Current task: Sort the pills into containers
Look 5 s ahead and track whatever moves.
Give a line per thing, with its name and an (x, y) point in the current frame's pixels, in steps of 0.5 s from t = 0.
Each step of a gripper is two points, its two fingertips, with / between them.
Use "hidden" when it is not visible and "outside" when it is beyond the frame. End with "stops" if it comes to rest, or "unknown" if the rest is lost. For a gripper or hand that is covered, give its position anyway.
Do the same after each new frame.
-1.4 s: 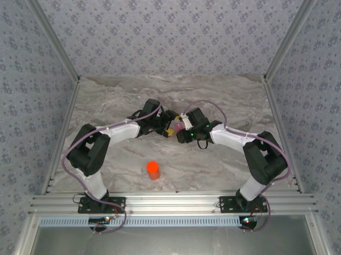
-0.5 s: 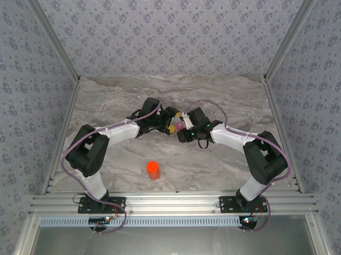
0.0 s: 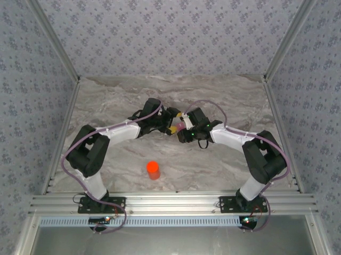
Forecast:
pink and green pill organizer: (183, 130) (183, 132) (183, 133) (182, 136) (182, 138) (184, 139) (184, 139) (184, 139) (182, 137) (181, 136) (177, 134)
robot's left gripper: (177, 127)/(181, 115) (182, 118)/(186, 105) (158, 114)/(162, 99) (148, 119)/(155, 105) (137, 120)/(145, 104) (129, 120)/(137, 104) (130, 120)/(137, 104) (130, 120)/(138, 104) (131, 120)/(138, 103) (137, 120)/(145, 104) (140, 118)/(151, 105)
robot's right gripper: (180, 137)/(186, 135) (179, 136)/(185, 134) (183, 143)/(189, 140) (181, 144)/(190, 141) (176, 131)/(189, 128) (177, 136)/(185, 131) (177, 135)/(185, 131) (176, 135)/(183, 131) (180, 131)/(180, 131) (181, 128)/(181, 127) (181, 126)/(182, 126)

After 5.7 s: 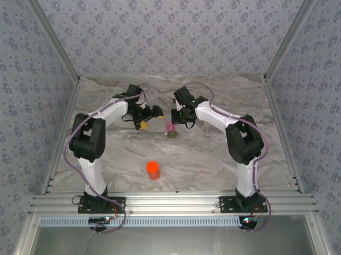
robot's left gripper: (148, 126)/(162, 118) (151, 128)/(166, 122) (152, 129)/(167, 123) (149, 130)/(165, 126) (151, 130)/(167, 127) (150, 130)/(167, 127) (150, 131)/(166, 128) (150, 130)/(166, 128) (150, 130)/(166, 127) (143, 124)/(158, 118) (131, 118)/(146, 110)
robot's right gripper: (175, 121)/(176, 121) (177, 124)/(178, 124) (176, 120)/(176, 120) (176, 120)/(176, 120) (176, 121)/(176, 121) (177, 123)/(181, 124) (178, 126)/(185, 127) (179, 126)/(186, 127) (177, 123)/(185, 125) (170, 126)/(179, 127) (153, 129)/(162, 129)

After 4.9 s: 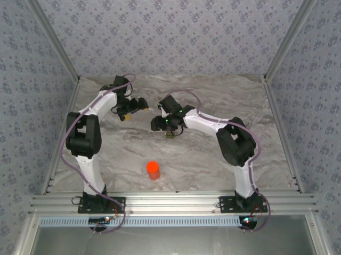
robot's left gripper: (131, 118)/(146, 110) (131, 118)/(146, 109) (131, 118)/(146, 109) (132, 125)/(146, 116) (134, 126)/(148, 117) (134, 126)/(148, 116) (134, 126)/(148, 116) (135, 126)/(149, 117) (135, 126)/(149, 117) (134, 126)/(148, 116) (128, 124)/(142, 114)
robot's right gripper: (154, 127)/(163, 127) (154, 135)/(163, 134) (163, 139)/(172, 138) (173, 128)/(183, 128) (165, 114)/(174, 115) (163, 119)/(169, 119) (167, 126)/(174, 127) (166, 128)/(174, 129) (164, 128)/(176, 128) (156, 132)/(173, 126) (157, 134)/(174, 128)

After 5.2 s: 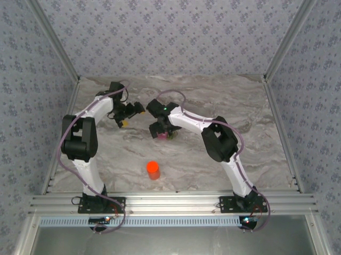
pink and green pill organizer: (167, 135) (167, 135) (167, 134) (167, 135) (171, 135) (177, 135) (179, 134) (179, 134) (179, 134) hidden (179, 134)
orange pill bottle: (153, 170) (153, 170) (153, 170) (153, 170) (153, 170) (153, 170) (153, 170) (153, 170) (154, 170) (161, 153) (181, 115)
robot's left gripper: (128, 124)/(142, 114) (129, 123)/(143, 113) (129, 123)/(143, 113) (129, 123)/(143, 113) (129, 123)/(143, 113) (130, 123)/(143, 113) (129, 123)/(143, 113) (117, 142)/(124, 125) (116, 140)/(122, 123) (118, 138)/(124, 121) (144, 114)/(159, 113)
robot's right gripper: (157, 134)/(174, 128) (158, 134)/(174, 129) (158, 131)/(176, 127) (158, 133)/(175, 130) (163, 135)/(180, 132) (170, 134)/(187, 133) (169, 126)/(187, 125) (152, 149)/(169, 141) (150, 173)/(165, 162) (154, 166)/(162, 161) (181, 112)/(190, 111)

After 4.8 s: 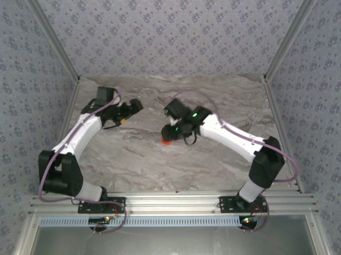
orange pill bottle: (168, 137) (185, 110) (182, 113) stops
robot's left gripper: (128, 119)/(141, 109) (153, 110)/(166, 119) (173, 106)/(181, 123) (178, 109)/(183, 123) (177, 110)/(184, 125) (178, 111)/(184, 125) (180, 111)/(186, 122) (181, 113)/(185, 122) (179, 113)/(183, 121) stops
robot's right gripper: (166, 138)/(175, 135) (192, 103)/(201, 104) (183, 111)/(191, 111) (177, 114)/(185, 114) (178, 113)/(187, 113) (179, 113)/(188, 113) (178, 114)/(186, 114) (178, 114)/(187, 115) (194, 105)/(205, 110) (184, 104)/(195, 108) (180, 104)/(190, 108)

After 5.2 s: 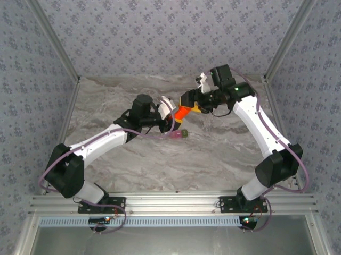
robot's right gripper: (180, 105)/(189, 109) (181, 107)/(187, 108) (190, 97)/(196, 100) (184, 97)/(193, 105) (181, 101)/(188, 107) (179, 102)/(185, 103) (192, 89)/(200, 97) (179, 100)/(189, 107) (179, 102)/(185, 104) (192, 89)/(200, 95) (180, 100)/(190, 108)

